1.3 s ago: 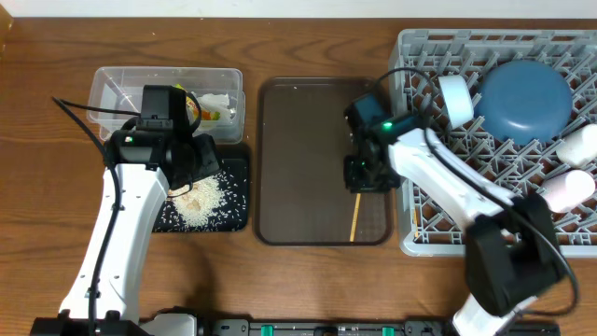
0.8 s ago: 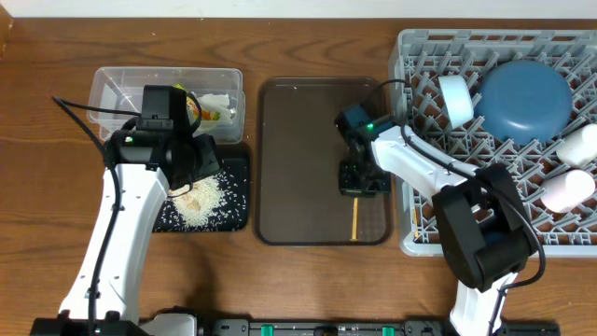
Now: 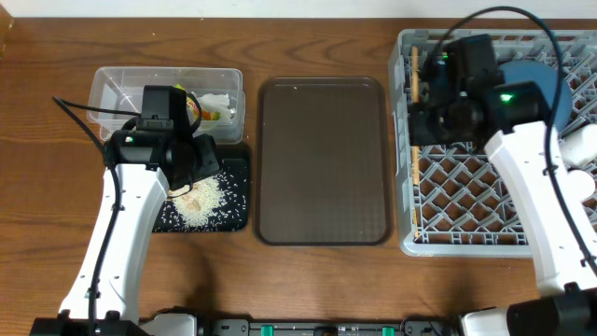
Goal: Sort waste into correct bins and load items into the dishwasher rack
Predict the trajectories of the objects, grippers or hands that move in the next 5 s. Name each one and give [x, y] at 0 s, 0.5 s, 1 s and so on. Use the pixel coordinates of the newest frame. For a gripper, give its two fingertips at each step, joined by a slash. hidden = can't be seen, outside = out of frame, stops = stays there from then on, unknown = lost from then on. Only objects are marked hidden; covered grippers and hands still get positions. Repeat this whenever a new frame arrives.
wooden chopstick: [415, 116] [423, 152] [417, 170] stops
robot's left gripper: [191, 172]/[216, 161] [191, 172]/[216, 161] [190, 169]/[219, 158] [201, 185]/[240, 179] [188, 208]/[230, 204] [174, 222]/[220, 220] stops
robot's right gripper: [418, 130]/[418, 130] [420, 161]/[422, 161] [415, 153]/[428, 153] [423, 140]/[469, 143] [422, 164]/[471, 163] [440, 196]/[495, 197] [439, 220]/[493, 222] [443, 206]/[498, 207] [452, 182]/[506, 185] [444, 189]/[496, 191] [444, 189]/[495, 191]

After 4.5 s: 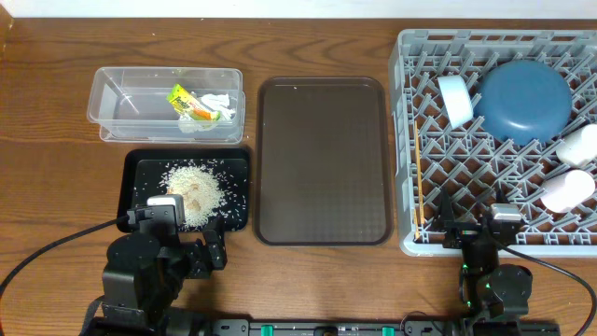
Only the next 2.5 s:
robot's left gripper: [173, 223]/[220, 220] [173, 223]/[220, 220] [171, 224]/[218, 221] [165, 209]/[207, 201] [167, 195]/[208, 189] [167, 195]/[209, 189]

